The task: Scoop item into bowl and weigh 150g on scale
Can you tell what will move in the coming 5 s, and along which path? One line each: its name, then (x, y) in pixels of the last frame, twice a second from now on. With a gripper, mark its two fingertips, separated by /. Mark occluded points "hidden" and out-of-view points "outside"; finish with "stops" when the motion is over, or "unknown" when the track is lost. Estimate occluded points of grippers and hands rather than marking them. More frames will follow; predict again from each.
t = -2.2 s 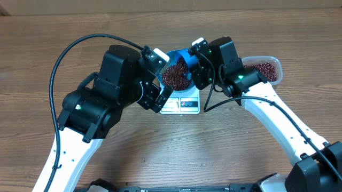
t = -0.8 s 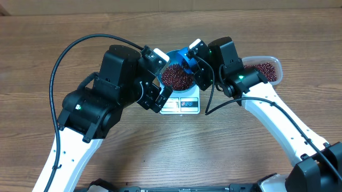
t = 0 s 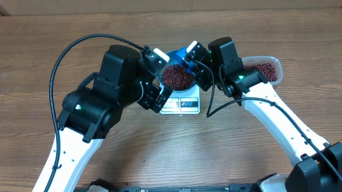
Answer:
blue plastic scoop: (185, 58) (184, 58) (183, 55) (183, 54) (183, 52) (200, 33) (225, 33) (250, 39) (265, 47) (265, 58) (265, 67)
robot's right gripper: (194, 69)/(194, 69) (194, 69)/(194, 69) (193, 65)/(193, 65) (193, 66)/(193, 66) (192, 64)/(192, 64) (204, 47)/(204, 47) (240, 44)/(240, 44) (265, 48)/(265, 48) (254, 66)/(254, 66) (252, 78)/(252, 78) (254, 82)/(254, 82)

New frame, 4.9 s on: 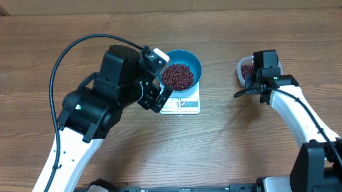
blue plastic scoop: (265, 67) (265, 68) (265, 70) (269, 64) (259, 51) (226, 47) (199, 51) (183, 56) (188, 54) stops
robot's right gripper: (259, 82)/(259, 82) (248, 80)/(248, 80) (266, 79)/(266, 79) (271, 72)/(271, 72) (262, 64)/(262, 64) (231, 57)/(231, 57) (203, 62)/(203, 62) (192, 65)/(192, 65) (196, 65)/(196, 65) stops

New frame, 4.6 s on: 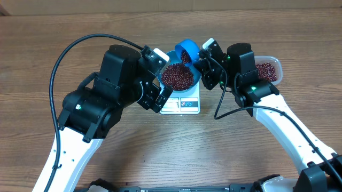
blue plastic scoop: (189, 53) (189, 54) (191, 54) (212, 48) (233, 43) (259, 54) (272, 58) (274, 57) (262, 36) (231, 33) (200, 49)
robot's right gripper: (196, 64)/(196, 64) (196, 64)/(196, 64) (196, 64)/(196, 64) (209, 55)/(209, 55) (238, 51)/(238, 51) (263, 63)/(263, 63) (272, 70)/(272, 70) (268, 69)/(268, 69) (259, 50)/(259, 50) (229, 44)/(229, 44) (200, 61)/(200, 61)

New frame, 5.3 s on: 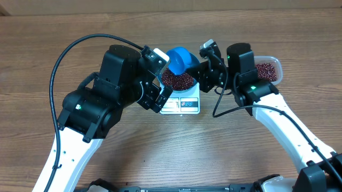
blue plastic scoop: (181, 61) (183, 61) (180, 70) (178, 72) (177, 71) (179, 68) (183, 64) (184, 63) (182, 65) (178, 69) (176, 71)
robot's right gripper: (189, 70)/(189, 70) (190, 71)/(190, 71) (187, 81)/(187, 81) (187, 85)/(187, 85) (183, 83)/(183, 83) (185, 77)/(185, 77) (190, 74)/(190, 74) (192, 74)/(192, 74) (193, 75)/(193, 75) (187, 80)/(187, 80) (185, 81)/(185, 81)

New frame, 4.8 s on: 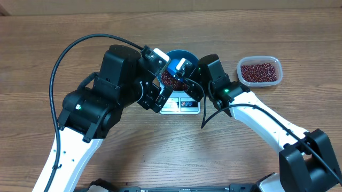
blue plastic scoop: (176, 70) (176, 73) (177, 73) (181, 68) (184, 63) (186, 60) (187, 60) (188, 63) (188, 63) (187, 63) (186, 61)
robot's right gripper: (186, 80)/(186, 80) (183, 82)/(183, 82) (183, 82)/(183, 82) (186, 76)/(186, 76) (190, 72)/(190, 72) (193, 68)/(193, 68) (194, 69)/(194, 69) (197, 74)/(197, 74) (197, 72)/(197, 72) (195, 71)/(195, 71) (195, 70)/(195, 70)

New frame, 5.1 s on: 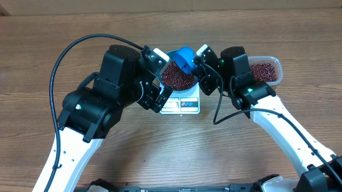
blue plastic scoop: (185, 61) (181, 67) (202, 52) (223, 44) (202, 56) (185, 65) (186, 65) (178, 69) (176, 69) (178, 65) (181, 65)
robot's right gripper: (194, 71)/(194, 71) (188, 73)/(188, 73) (204, 57)/(205, 57) (232, 50)/(232, 50) (204, 63)/(204, 63) (189, 73)/(189, 73) (193, 71)/(193, 71) (185, 78)/(185, 78) (181, 77)/(181, 77) (182, 71)/(182, 71) (186, 73)/(186, 73)

